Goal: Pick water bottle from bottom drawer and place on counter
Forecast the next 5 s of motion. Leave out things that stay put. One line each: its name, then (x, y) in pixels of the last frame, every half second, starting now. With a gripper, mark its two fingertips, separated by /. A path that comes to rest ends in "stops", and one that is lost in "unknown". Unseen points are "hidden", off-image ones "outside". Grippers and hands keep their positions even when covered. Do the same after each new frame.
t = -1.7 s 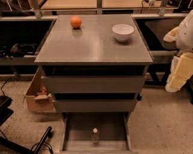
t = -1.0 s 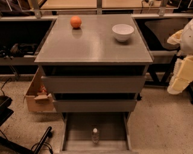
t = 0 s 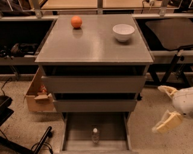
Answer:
robot gripper: (154, 130)/(159, 88) (147, 135)/(152, 94) (144, 137)/(150, 96) (131, 141)/(138, 106) (121, 142)/(129, 111) (115, 142)/(122, 113) (111, 142)/(119, 114) (109, 143)/(116, 115) (108, 143)/(112, 116) (104, 144)/(108, 118) (100, 146)/(103, 121)

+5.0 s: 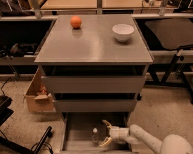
clear plastic water bottle: (95, 136) (95, 136) (95, 136) (92, 136) (93, 132) (96, 124) (104, 108) (111, 91) (111, 66) (104, 46) (101, 38)
robot gripper: (100, 146)/(103, 121) (96, 142)/(99, 124) (92, 139)/(95, 128) (90, 138)/(93, 128) (91, 134)/(93, 124) (94, 125)/(97, 115) (101, 109)/(105, 99) (108, 91)/(111, 80) (106, 66)/(109, 55) (100, 46)/(105, 36) (96, 36)/(103, 27)

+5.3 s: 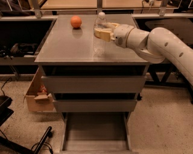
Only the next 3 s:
clear plastic water bottle: (100, 35) (98, 34) (98, 33) (98, 33) (100, 33) (97, 38) (96, 40)
robot gripper: (95, 32)/(103, 25) (93, 32)/(101, 25) (92, 32)/(101, 25) (91, 32)/(102, 24) (90, 36)/(106, 24) (89, 38)/(111, 22) (94, 30)/(119, 10)

